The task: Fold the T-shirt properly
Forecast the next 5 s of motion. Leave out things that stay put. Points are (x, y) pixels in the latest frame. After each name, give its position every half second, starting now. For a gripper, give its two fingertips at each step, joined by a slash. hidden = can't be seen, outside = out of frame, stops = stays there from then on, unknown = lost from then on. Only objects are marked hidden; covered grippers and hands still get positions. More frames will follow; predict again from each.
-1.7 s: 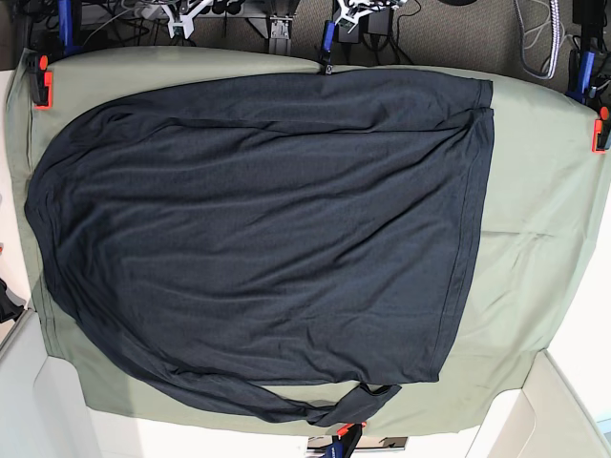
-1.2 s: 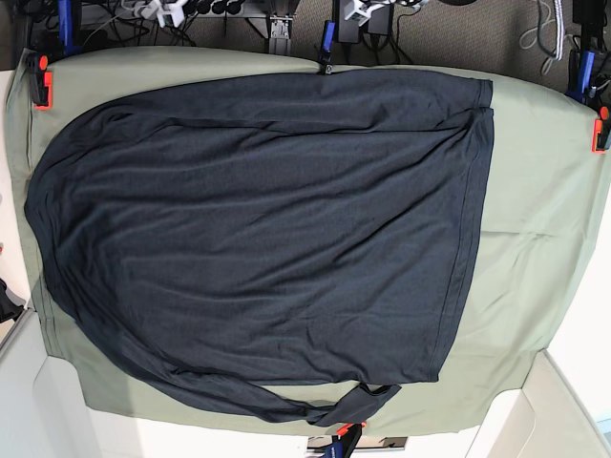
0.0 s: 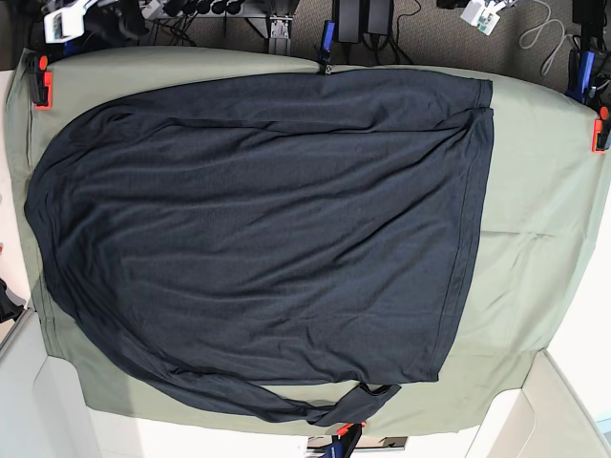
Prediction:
dark long-sleeved T-shirt: (262, 233) (262, 233) (262, 233) (262, 233) (262, 233) (262, 233) (262, 233) (262, 233) (262, 235) (262, 243) (262, 254)
robot's left gripper: (429, 5)/outside (459, 27)/(436, 13) (483, 58)/(453, 40) (490, 110)/(460, 92) (488, 105)/(459, 89) (473, 105)/(444, 89) (472, 104)/(443, 87) (458, 94)/(453, 90) (466, 83)/(464, 81) (513, 120)/(511, 119) (503, 185)/(501, 183)
robot's right gripper: (126, 26)/(111, 30) (80, 106)/(52, 106) (55, 133)/(31, 127) (52, 141)/(27, 136) (52, 140)/(27, 135) (50, 140)/(26, 133) (50, 148)/(26, 140) (62, 149)/(47, 146) (41, 149)/(40, 149) (20, 173)/(19, 173) (33, 222)/(33, 222)

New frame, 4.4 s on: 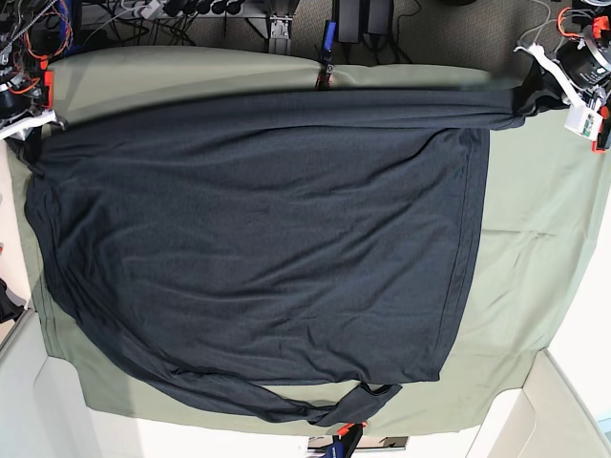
dark long-sleeved T-shirt: (262, 240) (262, 252) (262, 263) (262, 267) (262, 267) (260, 270) (258, 276) (256, 281) stops
robot's left gripper: (510, 112)/(508, 111) (510, 174)/(508, 173) (492, 191)/(479, 182) (515, 192)/(492, 178) (487, 127)/(461, 109) (461, 117)/(449, 107) (456, 124)/(453, 119) (488, 210)/(484, 205) (465, 244)/(461, 240) (462, 240)/(458, 236) (460, 239)/(457, 235)
robot's right gripper: (21, 160)/(20, 160) (28, 217)/(28, 216) (40, 223)/(40, 223) (49, 225)/(36, 216) (50, 224)/(36, 215) (50, 224)/(36, 215) (50, 223)/(36, 214) (49, 223)/(35, 214) (59, 223)/(45, 215) (58, 228)/(42, 223) (145, 174)/(128, 172)

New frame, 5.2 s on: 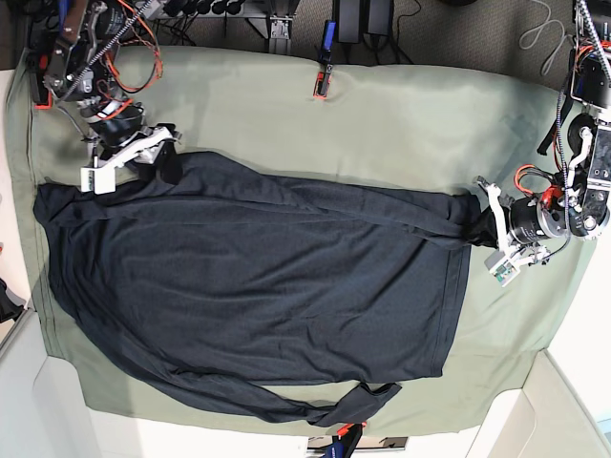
robot's left gripper: (461, 236)/(458, 233) (460, 236)/(457, 233) (461, 231)/(458, 227) (470, 250)/(453, 233) (485, 258)/(467, 245) (469, 206)/(453, 196) (474, 192)/(458, 182) (456, 185)/(440, 176) (467, 198)/(449, 191) (450, 219)/(432, 214) (458, 214)/(455, 213)
robot's right gripper: (164, 182)/(146, 179) (164, 180)/(163, 180) (143, 254)/(142, 254) (159, 261)/(144, 257) (127, 251)/(104, 248) (51, 184)/(34, 173) (47, 177)/(32, 165) (59, 205)/(46, 191) (63, 214)/(50, 201) (65, 214)/(51, 201) (67, 216)/(66, 215)

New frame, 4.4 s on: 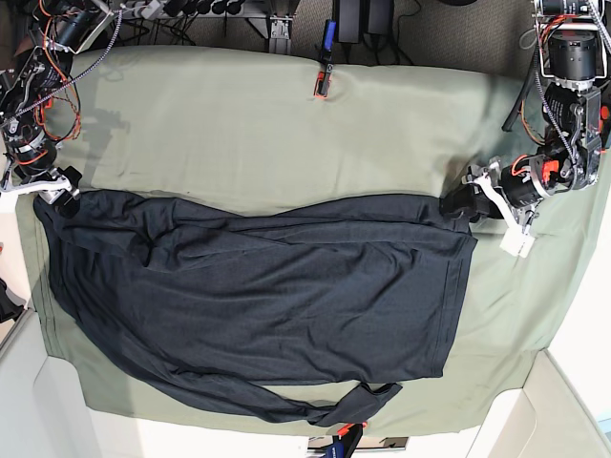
dark long-sleeved T-shirt: (253, 293) (258, 276) (263, 260) (267, 243) (267, 230) (268, 220) stops
robot's left gripper: (454, 218)/(436, 212) (447, 216)/(444, 215) (482, 203)/(480, 201) (513, 171)/(511, 169) (506, 136)/(504, 134) (513, 143)/(501, 133) (536, 206)/(523, 196) (537, 205)/(524, 196) (522, 229)/(500, 212) (510, 295)/(488, 288) (475, 296)/(452, 294)
robot's right gripper: (64, 214)/(50, 200) (71, 215)/(70, 214) (49, 193)/(47, 192) (29, 146)/(27, 145) (35, 116)/(33, 116) (43, 121)/(22, 117) (23, 203)/(2, 197) (36, 206)/(16, 200) (38, 272)/(22, 261) (97, 266)/(78, 260) (98, 264)/(79, 258)

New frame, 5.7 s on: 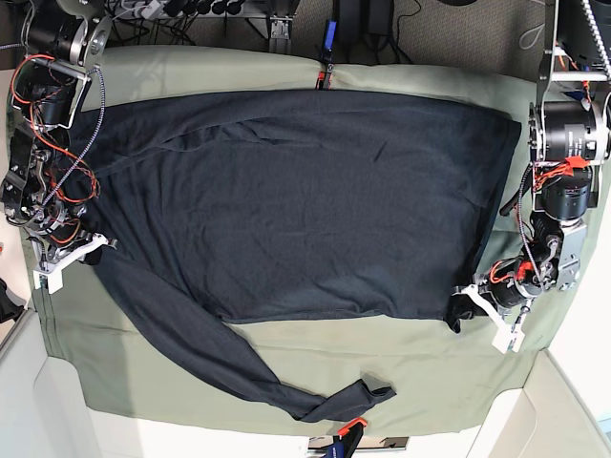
dark long-sleeved T-shirt: (272, 220) (273, 220) (267, 209) (259, 190) (256, 183) stops
robot's left gripper: (453, 314)/(450, 314) (474, 314)/(472, 314) (473, 281)/(471, 280) (490, 234)/(489, 233) (486, 193)/(484, 191) (490, 183)/(476, 167) (496, 202)/(482, 188) stops
robot's right gripper: (90, 262)/(89, 262) (90, 269)/(88, 269) (76, 252)/(75, 252) (51, 216)/(50, 216) (39, 186)/(38, 186) (54, 183)/(27, 182) (46, 234)/(18, 232) (178, 269)/(144, 278) (208, 284)/(178, 299) (187, 297)/(156, 309) (179, 290)/(178, 291)

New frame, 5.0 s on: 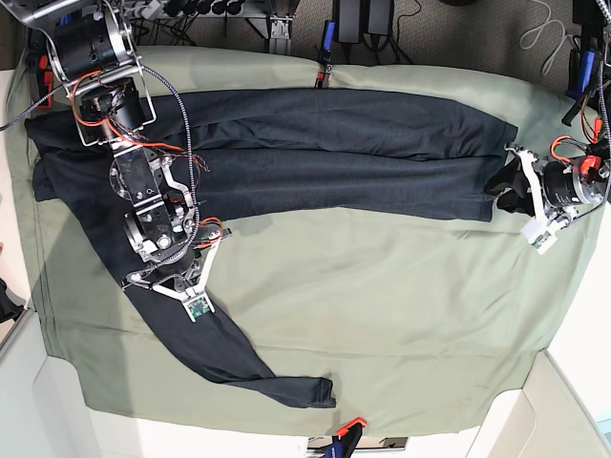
dark long-sleeved T-shirt: (255, 180) (255, 179) (263, 172) (263, 172) (263, 172) (263, 172) (263, 172) (263, 172) (264, 168) stops
robot's left gripper: (492, 202)/(478, 187) (492, 202)/(478, 187) (486, 208)/(472, 193) (447, 251)/(426, 228) (401, 254)/(380, 232) (348, 274)/(326, 256) (288, 283)/(265, 266) (264, 285)/(242, 273) (280, 296)/(279, 295) (346, 207)/(345, 205) (358, 226)/(337, 200)
robot's right gripper: (179, 290)/(178, 291) (186, 290)/(184, 291) (231, 197)/(230, 198) (221, 193)/(180, 211) (169, 193)/(126, 202) (109, 172)/(67, 175) (92, 151)/(52, 151) (94, 139)/(54, 139) (80, 140)/(40, 140) (45, 147)/(7, 144) (45, 147)/(7, 144)

